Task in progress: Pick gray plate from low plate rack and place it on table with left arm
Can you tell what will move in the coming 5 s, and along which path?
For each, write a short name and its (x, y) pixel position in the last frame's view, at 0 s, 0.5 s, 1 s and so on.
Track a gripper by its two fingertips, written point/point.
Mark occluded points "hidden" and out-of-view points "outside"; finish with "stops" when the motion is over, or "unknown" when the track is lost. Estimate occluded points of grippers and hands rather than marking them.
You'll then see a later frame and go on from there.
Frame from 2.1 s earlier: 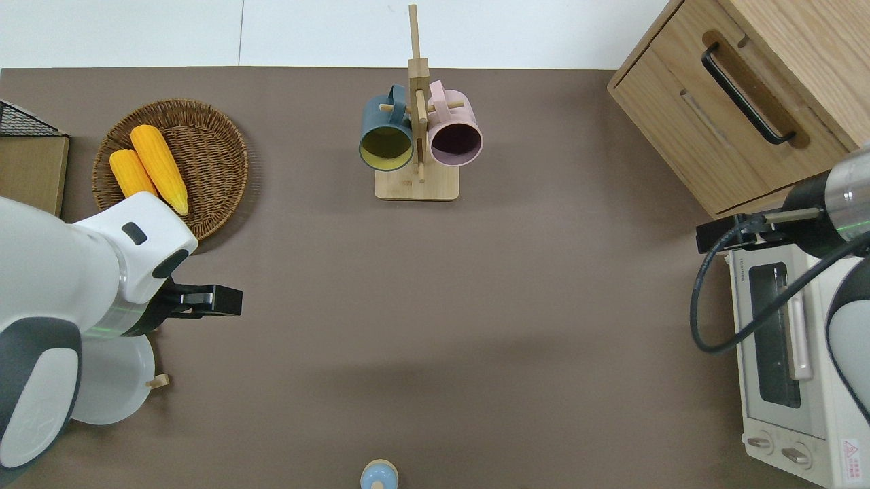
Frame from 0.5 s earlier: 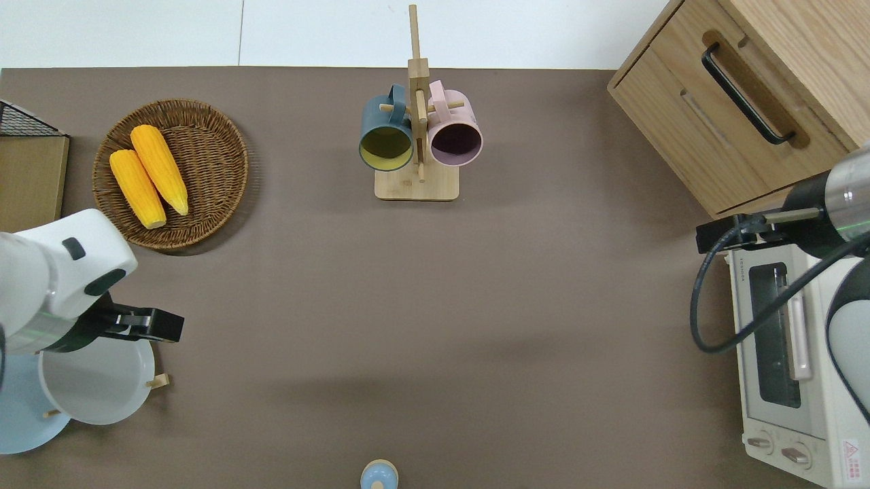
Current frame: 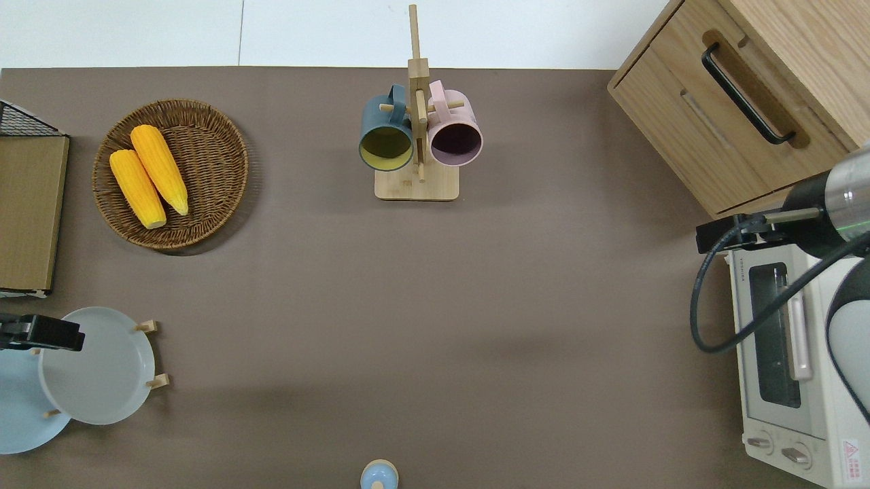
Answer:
gray plate: (98, 365) (98, 365) (98, 365) (98, 365) (98, 365) (101, 364) (98, 366) (82, 370) (52, 380) (86, 388) (146, 393)
robot's left gripper: (81, 343)/(9, 342) (65, 351)/outside (70, 352)/(4, 351) (93, 354)/(32, 354) (101, 356)/(47, 356) (86, 357)/(71, 357) (79, 356)/(73, 356) (61, 357)/(55, 357) (27, 364)/(19, 364) (65, 373)/(59, 373) (129, 378)/(123, 378)

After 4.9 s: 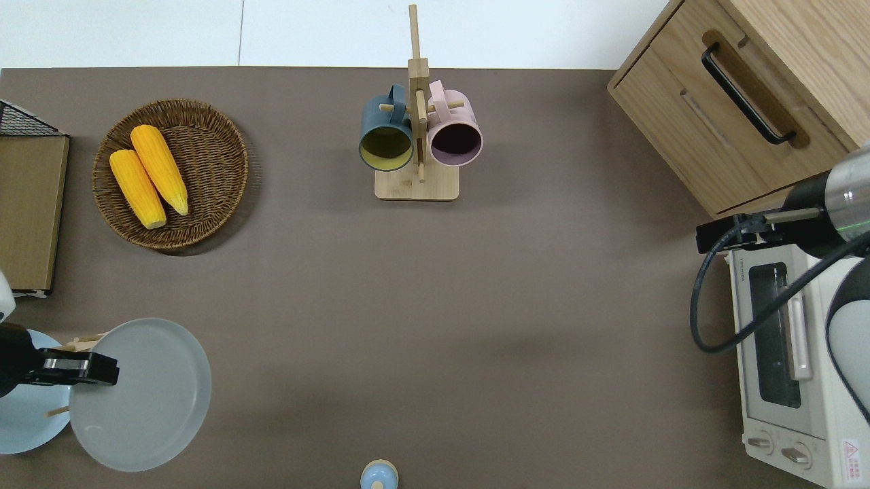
gray plate: (141, 394) (177, 389) (213, 384) (247, 379) (252, 376) (253, 375) (259, 374) stops
robot's left gripper: (118, 377)/(112, 378) (179, 373)/(175, 373) (208, 367)/(204, 367) (229, 366)/(226, 365) (234, 363)/(230, 363) (235, 361)/(230, 360) (251, 364)/(219, 357) (231, 344)/(189, 336) (189, 328)/(129, 326) (154, 329)/(86, 327) (136, 326)/(63, 325)

